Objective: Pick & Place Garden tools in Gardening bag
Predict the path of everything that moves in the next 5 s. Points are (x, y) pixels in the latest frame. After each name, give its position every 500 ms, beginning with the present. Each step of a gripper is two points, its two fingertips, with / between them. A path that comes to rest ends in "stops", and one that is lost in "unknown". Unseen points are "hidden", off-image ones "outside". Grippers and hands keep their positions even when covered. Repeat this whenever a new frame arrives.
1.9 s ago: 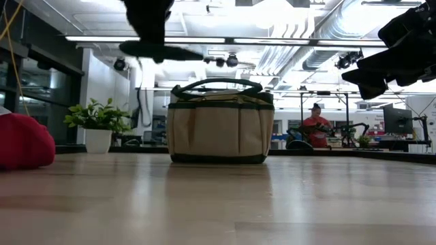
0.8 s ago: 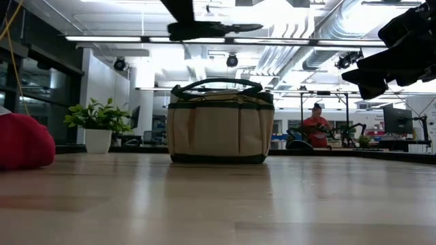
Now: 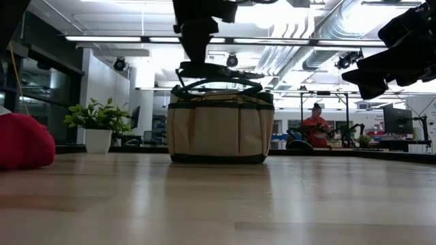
green-handled garden tool: (220, 72) (222, 91) hidden hidden hidden hidden hidden hidden hidden hidden hidden
robot's left gripper: (199, 69)/(200, 70) (204, 85)/(204, 87) (204, 98)/(204, 100) (201, 102)/(201, 104) (200, 104)/(199, 105) (200, 103)/(200, 106) (201, 98)/(199, 102) (205, 73)/(204, 77) (197, 47)/(197, 48) (183, 18)/(186, 15) (100, 36)/(105, 35)

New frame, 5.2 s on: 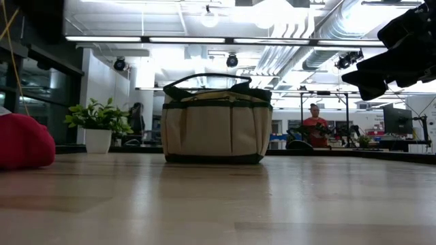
red and black gardening gloves: (12, 142) (12, 142) (12, 142) (14, 142) (17, 143) (29, 132) (70, 108) (126, 78) (183, 48) (209, 47) (213, 67)
robot's left gripper: (52, 44)/(59, 44) (21, 66)/(30, 70) outside/(17, 96) outside/(3, 126) outside outside (82, 85)/(82, 84) (161, 33)/(160, 33) (199, 30)/(199, 31) (215, 48)/(215, 49) (216, 62)/(216, 63)

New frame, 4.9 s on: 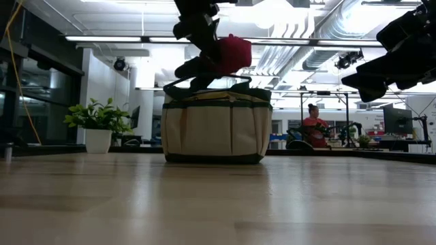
red and black gardening gloves: (214, 63) (212, 81) (211, 88) (210, 91) (206, 98) stops
robot's left gripper: (217, 58)/(216, 59) (212, 79)/(212, 80) (211, 94)/(210, 95) (212, 92)/(209, 95) (212, 85)/(207, 92) (215, 68)/(212, 74) (211, 55)/(211, 56) (220, 54)/(220, 54) (177, 44)/(177, 44) (122, 45)/(122, 45) (97, 37)/(97, 37)

